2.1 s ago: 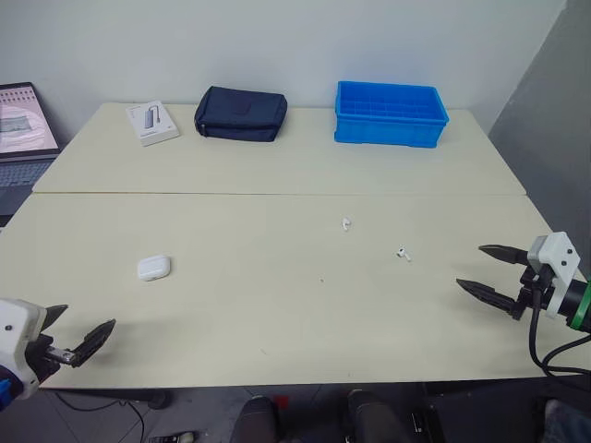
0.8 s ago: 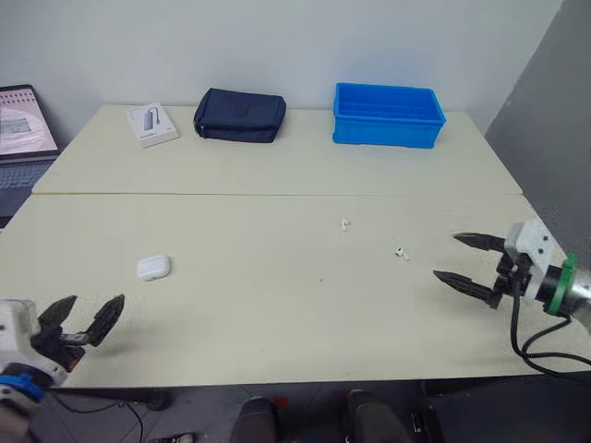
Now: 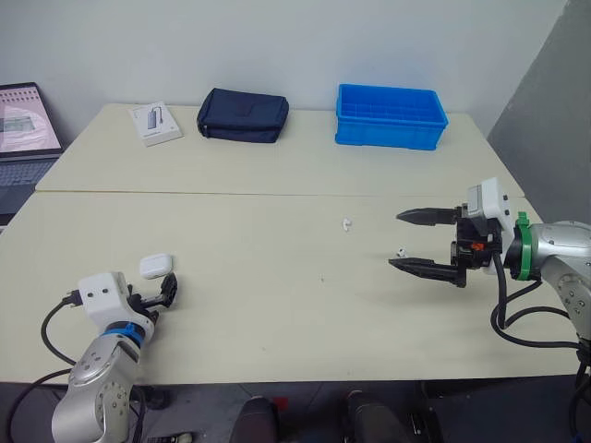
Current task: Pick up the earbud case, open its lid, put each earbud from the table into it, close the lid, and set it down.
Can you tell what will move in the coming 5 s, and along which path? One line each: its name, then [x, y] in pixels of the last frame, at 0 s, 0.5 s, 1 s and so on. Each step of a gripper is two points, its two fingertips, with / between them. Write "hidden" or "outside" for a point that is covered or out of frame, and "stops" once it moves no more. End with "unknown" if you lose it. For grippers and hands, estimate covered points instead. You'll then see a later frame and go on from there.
white earbud case: [156, 266] [160, 263] [156, 264] [247, 278] [321, 284] [324, 280] [325, 278] [334, 269] [356, 284] [350, 289] [348, 289]
left gripper: [130, 281]/[173, 273] [138, 270]/[176, 262] [138, 270]/[172, 263] [233, 272]/[261, 288] [314, 267]/[331, 301] [318, 262]/[331, 299] [315, 265]/[329, 301] [298, 281]/[310, 321] [331, 269]/[342, 312] [339, 267]/[348, 308] [340, 275]/[349, 307]
right gripper: [396, 217]/[388, 261] [377, 230]/[380, 278] [377, 232]/[382, 281] [376, 245]/[379, 291] [342, 274]/[331, 299] [331, 281]/[321, 297] [332, 280]/[326, 289] [341, 272]/[335, 281] [360, 277]/[357, 294] [357, 282]/[355, 300] [354, 282]/[352, 300]

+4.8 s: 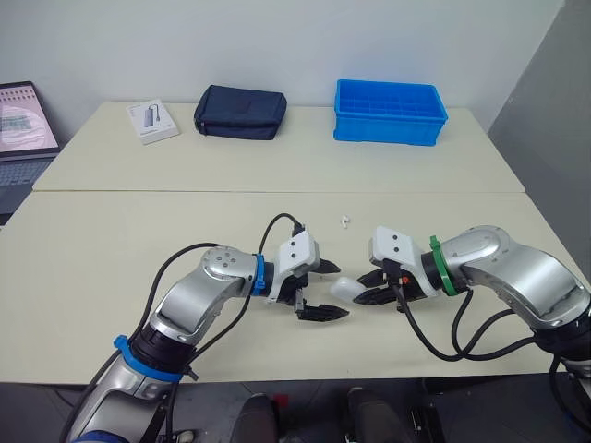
white earbud case: [348, 290] [347, 288] [344, 284] [341, 280] [336, 282] [336, 277] [289, 245] [251, 224] [246, 224] [250, 225] [254, 226]
left gripper: [341, 270]/[350, 313] [340, 281]/[348, 299] [338, 280]/[347, 296] [336, 278]/[345, 292] [331, 281]/[340, 294] [331, 280]/[340, 293] [285, 250]/[297, 257] [249, 231]/[263, 234] [245, 230]/[259, 233] [249, 230]/[262, 234] [252, 231]/[266, 235]
right gripper: [355, 282]/[353, 301] [354, 281]/[352, 299] [349, 270]/[349, 294] [345, 259]/[346, 288] [340, 255]/[341, 288] [350, 247]/[351, 278] [423, 249]/[412, 275] [481, 266]/[457, 292] [448, 244]/[419, 273] [382, 215]/[356, 233] [349, 213]/[331, 221]

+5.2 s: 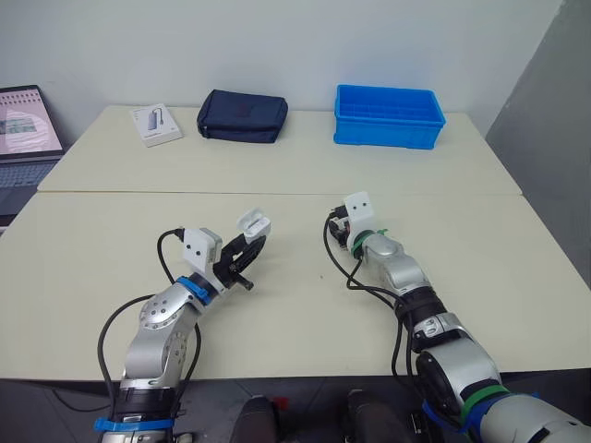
white earbud case: [254, 226] [256, 233] [258, 242] [259, 246] [261, 246] [266, 248] [267, 248] [268, 247] [273, 238] [276, 233] [276, 233]
white earbud: hidden [341, 246] [399, 306] [416, 317] [420, 317] [420, 317] [420, 317] [405, 303] [333, 244] [282, 218] [274, 226]
left gripper: [252, 232]/[266, 235] [254, 238]/[268, 242] [256, 247]/[270, 252] [257, 251]/[271, 257] [260, 251]/[273, 257] [263, 253]/[276, 258] [264, 254]/[278, 259] [266, 253]/[280, 257] [271, 244]/[284, 248] [274, 238]/[288, 243] [275, 238]/[288, 244]
right gripper: [344, 216]/[330, 221] [337, 239]/[331, 246] [388, 304]/[391, 315] [402, 314]/[408, 327] [400, 299]/[413, 324] [414, 300]/[423, 330] [412, 305]/[414, 328] [398, 298]/[400, 309] [331, 237]/[327, 248] [283, 212]/[275, 220] [274, 219]/[267, 227]

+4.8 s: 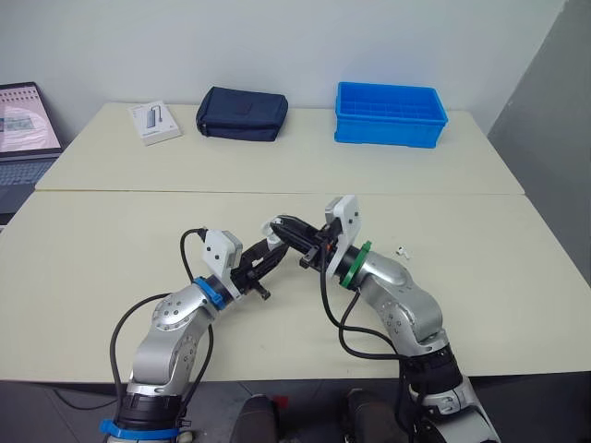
white earbud case: [276, 233] [277, 234] [276, 234] [278, 233] [276, 231] [273, 230] [277, 233] [277, 234] [277, 236] [275, 243] [275, 250]
white earbud: [276, 223] [272, 231] [272, 234] [274, 235] [273, 234] [271, 233] [274, 235] [274, 236] [274, 239] [273, 247] [272, 254]
white earbud: [403, 252] [403, 252] [403, 252] [403, 252] [404, 253] [402, 252] [406, 253] [403, 259] [403, 270] [420, 302] [434, 329]
left gripper: [274, 238]/[288, 244] [275, 239]/[288, 246] [273, 240]/[287, 246] [275, 239]/[289, 244] [273, 236]/[287, 241] [271, 235]/[284, 240] [274, 237]/[288, 242] [274, 239]/[288, 243] [274, 241]/[288, 246] [272, 249]/[286, 253] [271, 256]/[285, 260]
right gripper: [277, 216]/[270, 224] [271, 224]/[263, 232] [273, 227]/[256, 241] [299, 215]/[276, 239] [435, 258]/[411, 293] [481, 263]/[455, 295] [425, 234]/[399, 254] [410, 248]/[395, 260] [400, 264]/[396, 274] [410, 293]/[416, 312] [420, 316]/[431, 344]

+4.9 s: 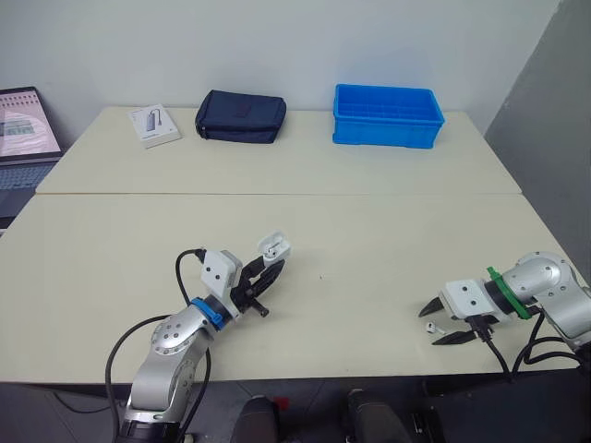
white earbud case: [274, 249] [276, 254] [276, 256] [275, 256] [277, 250] [282, 238] [286, 231] [292, 235] [316, 254] [332, 265] [337, 265]
white earbud: [272, 253] [273, 257] [274, 260] [272, 259] [275, 254] [280, 242] [284, 234] [290, 239] [311, 256] [324, 266] hidden
white earbud: [434, 329] [435, 330] [435, 330] [433, 327] [390, 285] [316, 223] [294, 219] [299, 228] [324, 250] [339, 264] hidden
left gripper: [271, 255]/[284, 259] [272, 259]/[286, 264] [273, 262]/[287, 266] [272, 261]/[286, 266] [275, 256]/[289, 261] [280, 244]/[294, 249] [284, 236]/[299, 242] [290, 241]/[305, 247] [312, 259]/[324, 269] [327, 269]/[338, 280] [333, 268]/[341, 277]
right gripper: [418, 317]/[431, 343] [425, 314]/[429, 344] [428, 313]/[426, 344] [425, 315]/[423, 338] [383, 278]/[381, 290] [313, 215]/[308, 226] [294, 210]/[287, 219] [304, 210]/[296, 221] [347, 199]/[337, 214] [373, 201]/[364, 218] [376, 224]/[370, 236]

